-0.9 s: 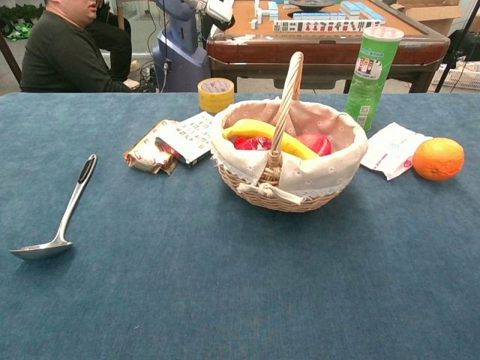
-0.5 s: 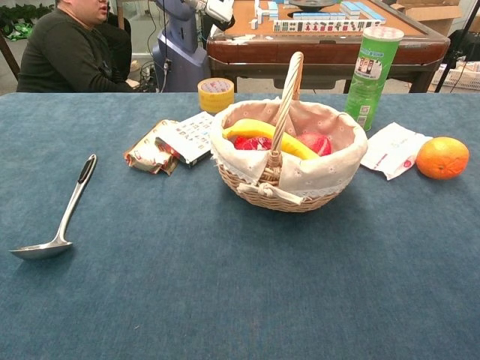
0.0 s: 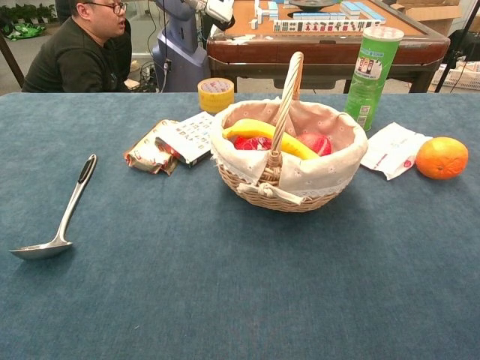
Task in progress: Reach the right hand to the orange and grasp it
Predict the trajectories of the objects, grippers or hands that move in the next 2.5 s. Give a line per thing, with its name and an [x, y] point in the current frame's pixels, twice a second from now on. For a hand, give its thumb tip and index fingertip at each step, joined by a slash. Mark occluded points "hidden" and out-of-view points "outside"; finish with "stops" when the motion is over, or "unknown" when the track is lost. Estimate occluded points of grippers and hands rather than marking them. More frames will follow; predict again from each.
orange: [442, 158] [442, 158] [436, 155] [389, 102] [361, 97] [335, 125]
right robot hand: outside [467, 171]/[434, 110] [435, 166]/[416, 137] [393, 115]/[369, 78] [368, 108]/[338, 50] [387, 100]/[356, 33]

